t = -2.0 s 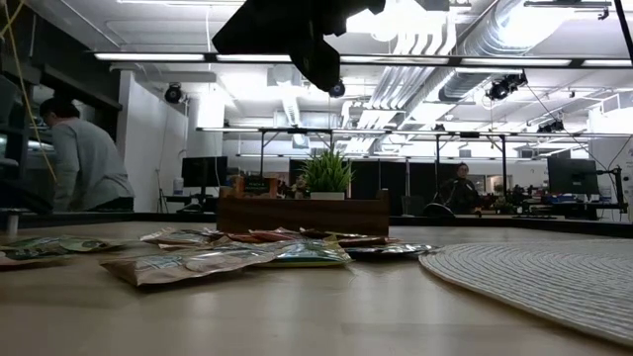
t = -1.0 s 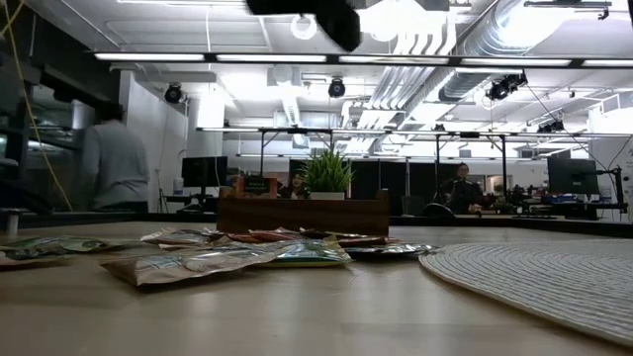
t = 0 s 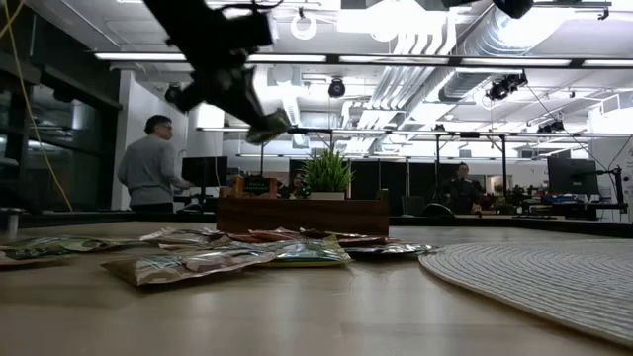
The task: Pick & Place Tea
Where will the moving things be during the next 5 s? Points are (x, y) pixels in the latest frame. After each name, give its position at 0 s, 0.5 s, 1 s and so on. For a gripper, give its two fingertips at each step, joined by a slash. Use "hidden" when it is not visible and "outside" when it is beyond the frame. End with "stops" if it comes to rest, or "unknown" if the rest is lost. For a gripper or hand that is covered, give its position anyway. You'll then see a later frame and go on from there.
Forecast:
green tea packet: (268, 128) (314, 150) (314, 178) (307, 191) (309, 193) (308, 195) (308, 195) (310, 195) (310, 210) hidden hidden
robot's left gripper: (265, 126)/(265, 126) (309, 148)/(309, 148) (310, 168)/(310, 168) (302, 179)/(302, 179) (305, 181)/(305, 181) (306, 178)/(305, 184) (307, 177)/(305, 183) (311, 177)/(309, 184) (311, 175)/(308, 185) (307, 156)/(305, 170) (282, 152)/(281, 158)
robot's right gripper: (442, 2)/(442, 2) (444, 1)/(444, 1) (445, 0)/(445, 0) outside outside outside outside outside outside outside (439, 37)/(439, 37)

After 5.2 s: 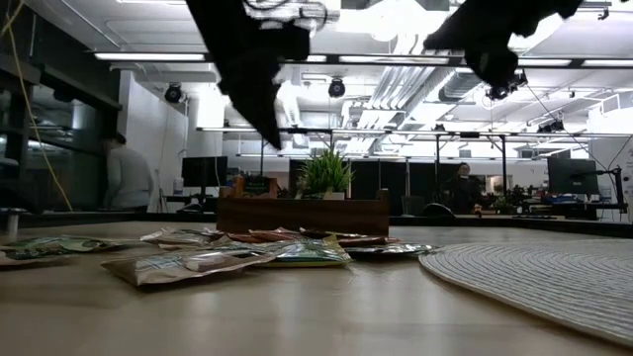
robot's left gripper: (278, 146)/(281, 148) (298, 165)/(312, 154) (294, 181)/(308, 157) (297, 182)/(313, 160) (295, 185)/(311, 163) (294, 186)/(310, 164) (291, 190)/(308, 168) (290, 201)/(311, 185) (299, 224)/(322, 210) (288, 229)/(312, 217) (308, 243)/(332, 229)
robot's right gripper: (422, 49)/(422, 49) (390, 148)/(390, 148) (375, 166)/(375, 166) (363, 209)/(363, 209) (358, 218)/(358, 218) (345, 238)/(345, 238) (359, 250)/(359, 250) (361, 253)/(361, 253) (365, 256)/(365, 256) (364, 254)/(364, 254) (356, 248)/(356, 248)

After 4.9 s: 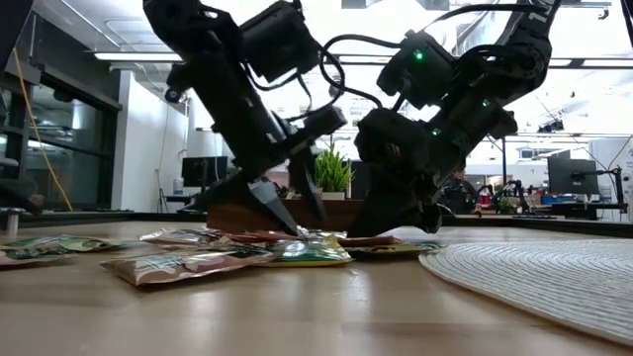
yellow tea packet: (329, 234) (331, 234) (333, 235) (340, 218) (331, 187) (310, 148) (298, 132) (300, 152) (302, 171) (305, 184) (308, 188)
robot's left gripper: (299, 239)/(323, 226) (309, 243)/(332, 229) (316, 240)/(317, 240) (319, 238)/(319, 238) (334, 173)/(334, 173) (295, 110)/(295, 110) (287, 137)/(287, 137) (293, 165)/(293, 165) (302, 169)/(302, 169) (300, 175)/(300, 175) (305, 178)/(305, 178)
robot's right gripper: (358, 250)/(358, 250) (355, 247)/(355, 247) (355, 245)/(355, 245) (369, 165)/(369, 165) (392, 94)/(392, 94) (416, 100)/(416, 100) stops

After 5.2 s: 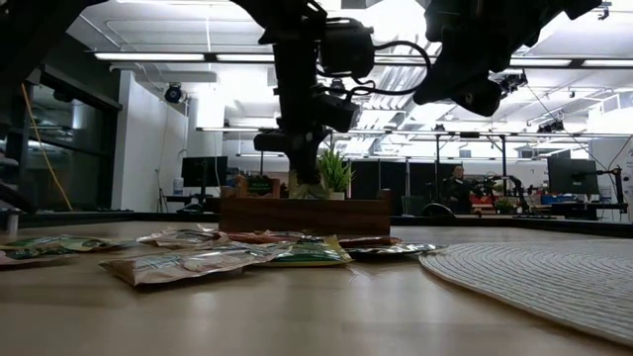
yellow tea packet: (309, 189) (310, 195) (312, 207) stops
red tea packet: (365, 241) (365, 241) (365, 241) (365, 241) (365, 241) (365, 241) (365, 241) (365, 241) (365, 241) (347, 242) (341, 242)
robot's left gripper: (307, 178)/(307, 178) (308, 177)/(305, 180) (303, 166)/(295, 174) (279, 155)/(274, 162) (243, 156)/(242, 160) (312, 155)/(321, 144) (322, 202)/(334, 189) (315, 207)/(327, 196) (303, 214)/(315, 205) (293, 220)/(305, 212) (293, 220)/(307, 212)
robot's right gripper: (415, 101)/(415, 101) (415, 100)/(415, 101) (415, 101)/(415, 101) (431, 114)/(431, 114) (417, 104)/(417, 104) (382, 164)/(382, 164) (379, 200)/(379, 200) (379, 206)/(379, 206) (379, 229)/(379, 229) (384, 261)/(384, 261) (382, 261)/(382, 261)

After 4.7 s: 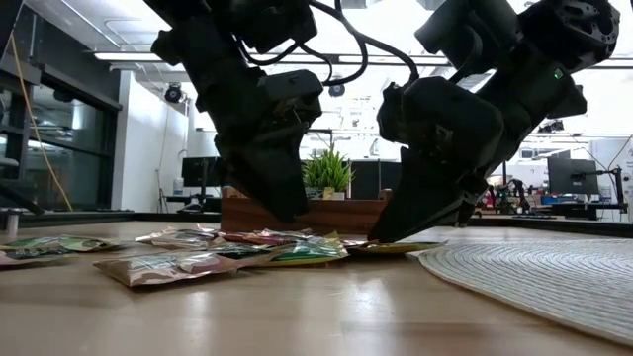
red tea packet: (341, 242) (340, 242) (334, 241) (330, 240) (327, 240) (326, 238) (326, 229) (330, 204) (309, 157) (276, 127) (264, 141)
robot's left gripper: (291, 220)/(305, 212) (294, 221)/(309, 211) (293, 222)/(309, 210) (296, 253)/(312, 240) (304, 250)/(315, 241) (310, 247)/(310, 247) (305, 231)/(305, 231) (310, 209)/(310, 209) (286, 145)/(286, 145) (260, 111)/(260, 111) (254, 127)/(254, 127)
robot's right gripper: (385, 262)/(385, 262) (382, 261)/(382, 261) (377, 259)/(377, 259) (366, 250)/(366, 250) (365, 250)/(365, 250) (365, 249)/(365, 250) (362, 244)/(362, 245) (351, 162)/(352, 166) (366, 152)/(366, 155) (400, 155)/(400, 155) (408, 76)/(408, 77)

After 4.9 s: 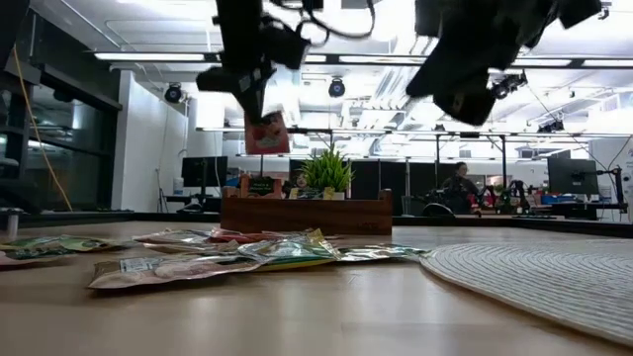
red tea packet: (266, 133) (254, 174) (259, 179) (259, 183) (254, 186) (252, 201) hidden hidden hidden hidden hidden
robot's left gripper: (256, 119)/(256, 119) (247, 157)/(247, 157) (258, 162)/(258, 162) (253, 167)/(253, 167) (244, 170)/(244, 170) (250, 168)/(242, 173) (250, 151)/(244, 157) (210, 165)/(205, 171) (205, 194)/(203, 193) (209, 224)/(213, 219) (211, 224)/(216, 218)
robot's right gripper: (407, 92)/(407, 92) (415, 64)/(415, 65) (416, 65)/(416, 66) (417, 67)/(417, 69) (417, 67)/(417, 69) (417, 67)/(417, 69) (413, 70)/(413, 72) (385, 65)/(385, 66) (288, 105)/(288, 106) (279, 182)/(279, 182) (258, 214)/(258, 214)

